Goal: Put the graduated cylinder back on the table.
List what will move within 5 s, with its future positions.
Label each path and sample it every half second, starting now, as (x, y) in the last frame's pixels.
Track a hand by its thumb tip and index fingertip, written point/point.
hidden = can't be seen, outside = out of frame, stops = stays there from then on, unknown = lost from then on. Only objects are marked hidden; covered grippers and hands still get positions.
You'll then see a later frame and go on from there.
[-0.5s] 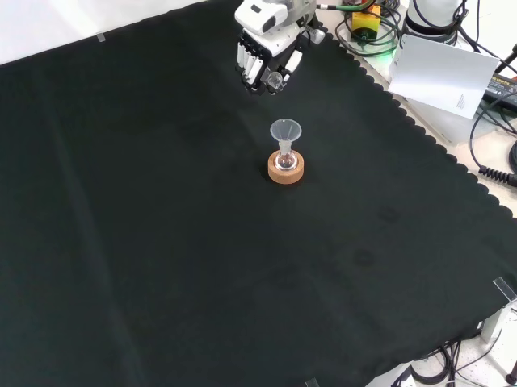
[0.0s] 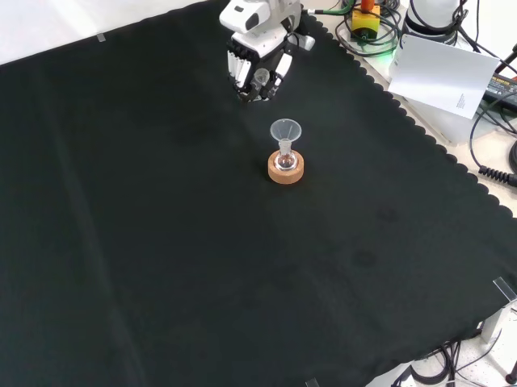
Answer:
clear graduated cylinder: (259, 84) (238, 95) (216, 105) (202, 116) (198, 125) (196, 130) (196, 134) stops
five-fingered robot hand: (266, 96)/(248, 94) (245, 106)/(227, 103) (223, 115)/(206, 111) (209, 127)/(191, 121) (206, 134)/(188, 130) (205, 139)/(186, 135) (205, 141)/(186, 137) (206, 142)/(187, 139) (209, 143)/(186, 142) (206, 141)/(178, 142) (206, 140)/(166, 139)

